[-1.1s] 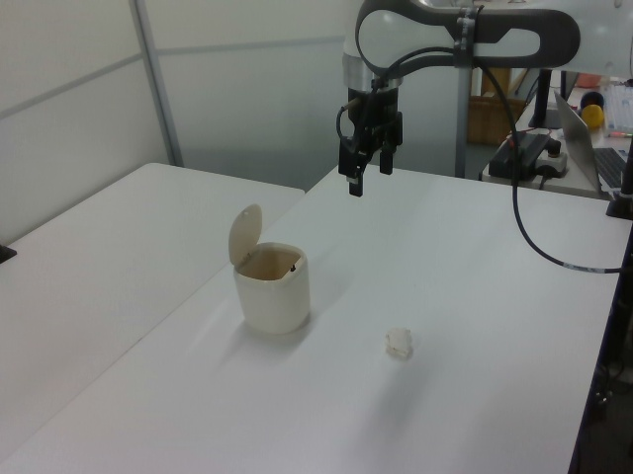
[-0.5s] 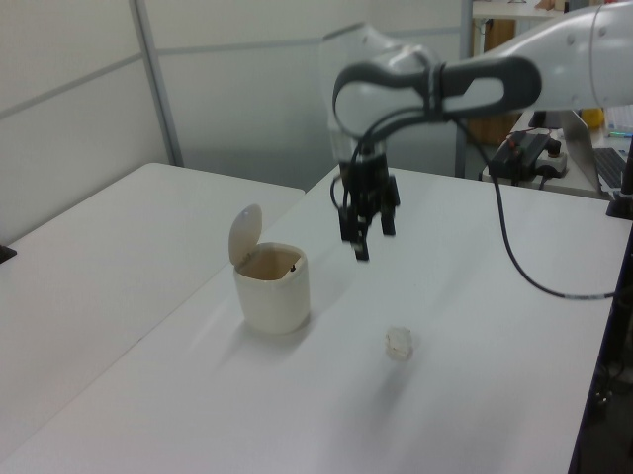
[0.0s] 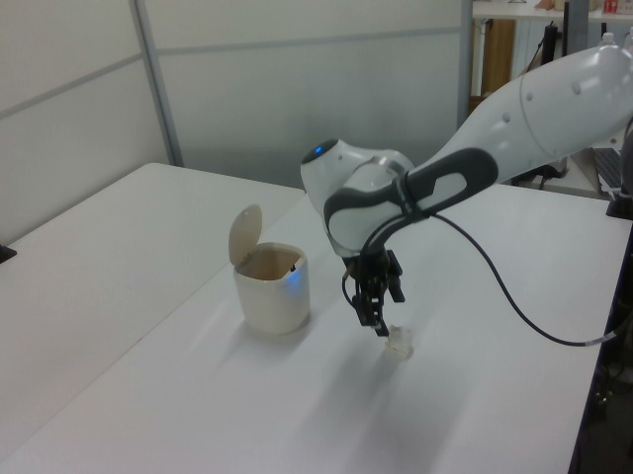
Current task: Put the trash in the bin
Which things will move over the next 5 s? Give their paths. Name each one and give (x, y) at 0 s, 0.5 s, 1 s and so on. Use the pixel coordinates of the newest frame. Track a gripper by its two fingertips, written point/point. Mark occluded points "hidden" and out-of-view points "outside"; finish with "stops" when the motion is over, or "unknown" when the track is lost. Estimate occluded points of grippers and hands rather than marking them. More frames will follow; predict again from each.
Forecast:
crumpled white paper: (399, 343) (399, 342) (388, 322) (346, 269) (310, 240) hidden hidden hidden hidden hidden hidden
gripper: (400, 303)/(385, 335) (409, 326)/(400, 354) (402, 329)/(397, 343) (354, 257)/(348, 270) (288, 246)/(281, 258) (273, 258)/(259, 274) (315, 237)/(290, 264) (380, 181)/(354, 207) (400, 171)/(373, 196) stops

